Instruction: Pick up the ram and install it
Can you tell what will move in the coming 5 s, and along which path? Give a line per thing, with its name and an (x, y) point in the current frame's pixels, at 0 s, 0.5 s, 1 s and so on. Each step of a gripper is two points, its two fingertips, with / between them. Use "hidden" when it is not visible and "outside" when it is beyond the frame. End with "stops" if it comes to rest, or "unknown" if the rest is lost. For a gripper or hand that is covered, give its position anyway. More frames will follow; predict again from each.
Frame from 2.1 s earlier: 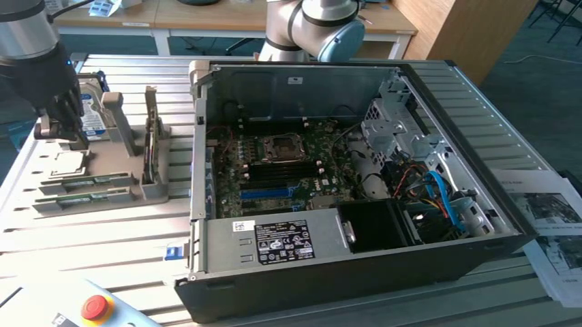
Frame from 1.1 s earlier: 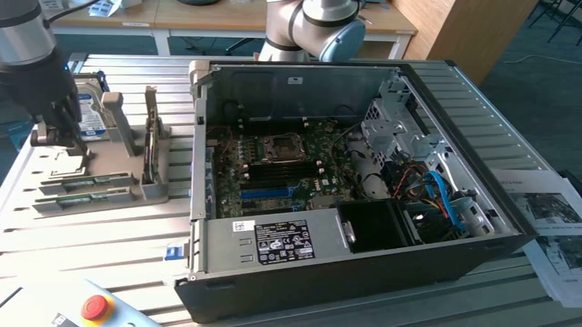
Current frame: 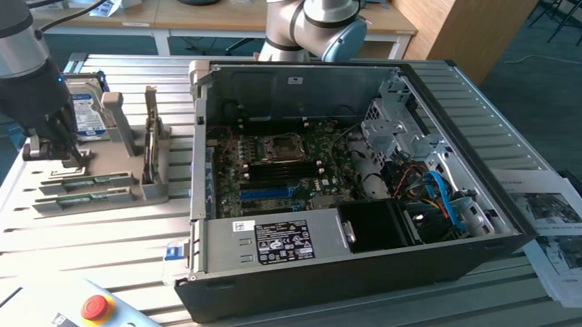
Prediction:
gripper: (79, 164)/(79, 164) (78, 165)/(78, 165) (78, 165)/(78, 165) (79, 163)/(78, 167) (79, 163)/(78, 167) (79, 161)/(78, 169) (80, 161)/(78, 169) (81, 164)/(80, 171) (83, 167)/(81, 174) (84, 169)/(83, 176) (85, 171)/(84, 178)

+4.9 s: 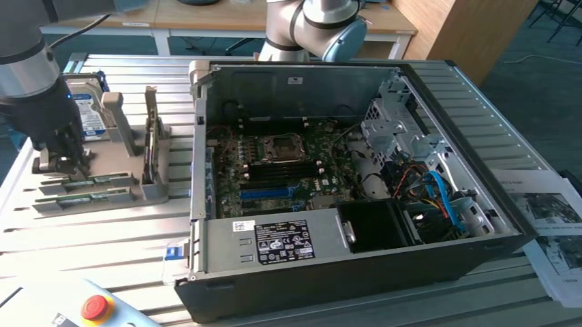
gripper: (85, 171)/(84, 178) (85, 171)/(84, 178) (85, 174)/(83, 182) (84, 175)/(83, 182) (89, 175)/(88, 183) (90, 176)/(89, 183) (92, 178)/(90, 185) (94, 181)/(92, 188) (95, 184)/(94, 191) stops

